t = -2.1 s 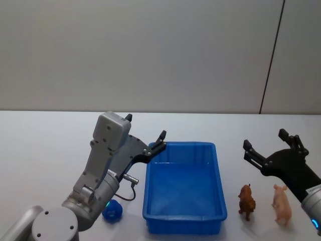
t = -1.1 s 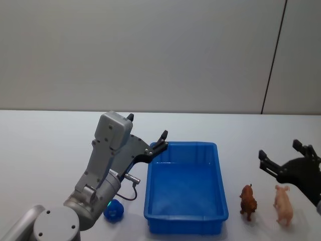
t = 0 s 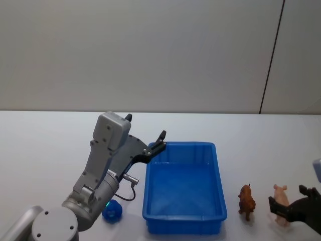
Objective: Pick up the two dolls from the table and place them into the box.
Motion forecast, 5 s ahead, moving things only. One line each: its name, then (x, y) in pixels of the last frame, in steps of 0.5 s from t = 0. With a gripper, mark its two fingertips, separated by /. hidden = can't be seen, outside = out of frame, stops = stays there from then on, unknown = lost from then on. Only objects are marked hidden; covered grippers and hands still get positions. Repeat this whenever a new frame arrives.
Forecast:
pink toy pig: (282, 205) (282, 204) (280, 201) (278, 177) (257, 153) (225, 158) (191, 184) (171, 202) stops
robot's right gripper: (270, 201)/(299, 190) (267, 211)/(292, 201) (273, 210)/(285, 205) (273, 189)/(284, 185) (255, 161)/(265, 156) (219, 166)/(229, 160) (200, 182)/(217, 169) (210, 176)/(235, 159) (234, 182)/(261, 167) (242, 203)/(268, 188) (241, 214)/(265, 199)

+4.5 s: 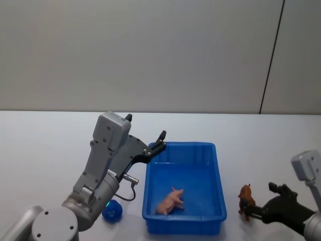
brown toy lion: (247, 201) (247, 201) (250, 196) (249, 184) (231, 166) (209, 160) (194, 189) (189, 200) stops
robot's left gripper: (130, 116)/(162, 132) (130, 116)/(162, 132) (130, 116)/(162, 132) (130, 116)/(162, 132) (130, 116)/(162, 132) (130, 116)/(162, 132) (130, 116)/(162, 132) (130, 116)/(162, 132) (129, 117)/(161, 133) (116, 133)/(147, 151) (104, 160)/(134, 175)
robot's right gripper: (242, 203)/(268, 188) (241, 214)/(265, 199) (246, 206)/(258, 199) (246, 195)/(257, 189) (233, 174)/(244, 167) (207, 173)/(217, 164) (195, 178)/(216, 160) (210, 169)/(236, 149) (233, 167)/(259, 149) (241, 167)/(266, 150) (243, 167)/(269, 150)

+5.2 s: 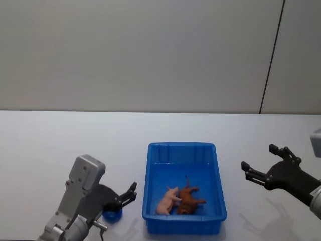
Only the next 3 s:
round blue toy: (112, 211) (112, 211) (112, 211) (116, 211) (119, 196) (133, 166) (158, 146)
robot's left gripper: (103, 168)/(133, 183) (102, 186)/(129, 201) (103, 198)/(128, 212) (111, 207)/(125, 216) (113, 193)/(122, 200) (127, 157)/(134, 162) (159, 135)/(171, 146)

